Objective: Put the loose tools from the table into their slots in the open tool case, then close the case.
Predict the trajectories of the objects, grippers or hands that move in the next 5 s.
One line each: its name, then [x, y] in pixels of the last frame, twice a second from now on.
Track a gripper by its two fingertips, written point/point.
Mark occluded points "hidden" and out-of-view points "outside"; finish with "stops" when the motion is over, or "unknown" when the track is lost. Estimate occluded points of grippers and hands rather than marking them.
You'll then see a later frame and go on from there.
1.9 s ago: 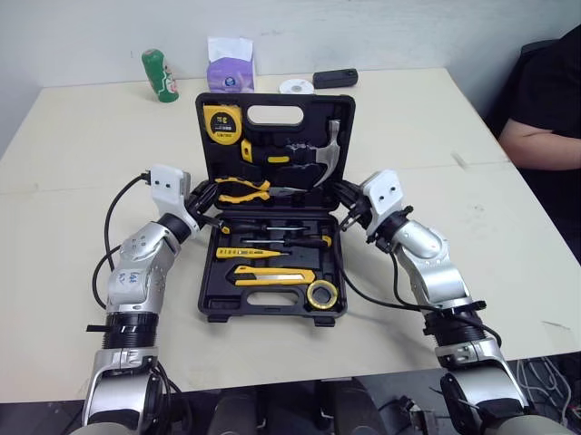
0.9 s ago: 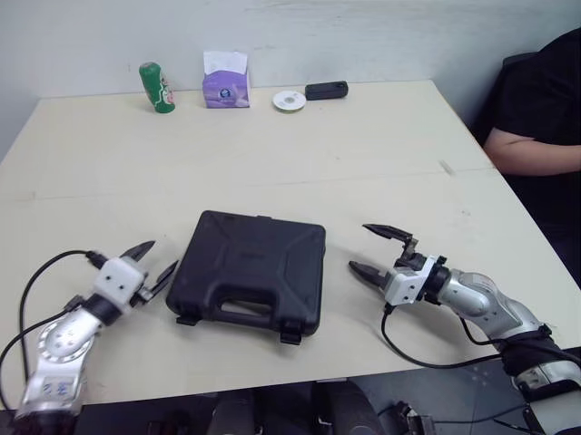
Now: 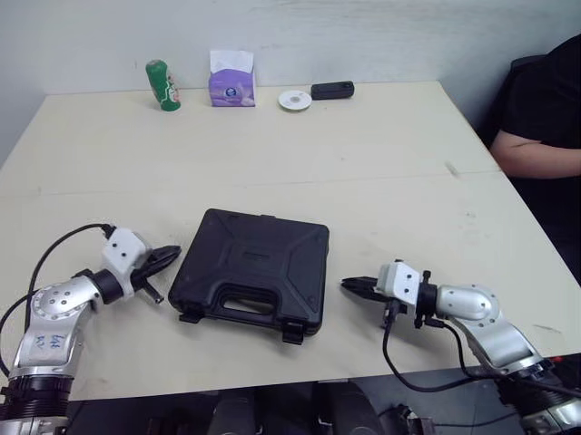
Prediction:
black plastic tool case: [251, 273] [276, 276] [299, 276] [299, 276] [297, 276] [294, 276] [290, 276] [290, 277] [295, 277] stops
left gripper: [180, 247]/[182, 250] [211, 279]/[212, 283] [215, 284]/[216, 288] [203, 249]/[204, 253] [219, 229]/[220, 233] [220, 240]/[221, 244] [220, 251]/[222, 254] [246, 253]/[247, 257] [309, 244]/[310, 247] [361, 237]/[361, 241] [364, 245]/[364, 249]
right gripper: [342, 280]/[341, 285] [338, 261]/[337, 266] [366, 248]/[366, 252] [390, 279]/[389, 283] [380, 304]/[379, 309] [367, 295]/[366, 300] [354, 286]/[353, 292] [354, 281]/[353, 286] [373, 282]/[371, 286] [387, 282]/[385, 287] [383, 282]/[381, 286]

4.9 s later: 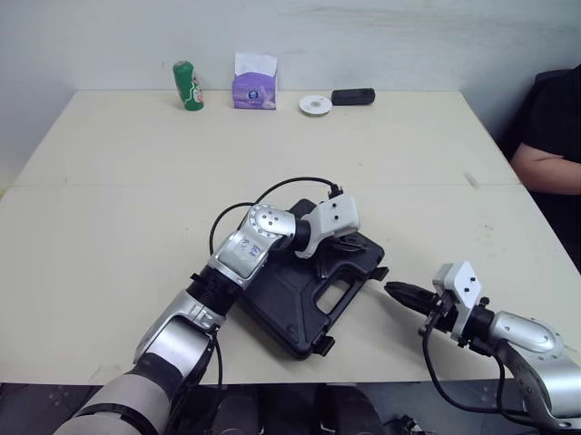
left gripper: [365, 245]/[365, 248] [361, 247]/[361, 251] [361, 255]/[361, 259] [361, 262]/[361, 266] [361, 269]/[360, 274] [326, 321]/[325, 325] [314, 334]/[313, 339] [313, 331]/[312, 336] [311, 325]/[310, 329] [309, 318]/[308, 323] [304, 312]/[303, 316]
right gripper: [386, 284]/[384, 288] [373, 274]/[370, 278] [377, 281]/[374, 286] [380, 289]/[378, 293] [384, 296]/[382, 301] [370, 344]/[369, 350] [341, 364]/[341, 371] [324, 355]/[324, 362] [316, 346]/[315, 353] [308, 337]/[306, 344] [322, 322]/[320, 329]

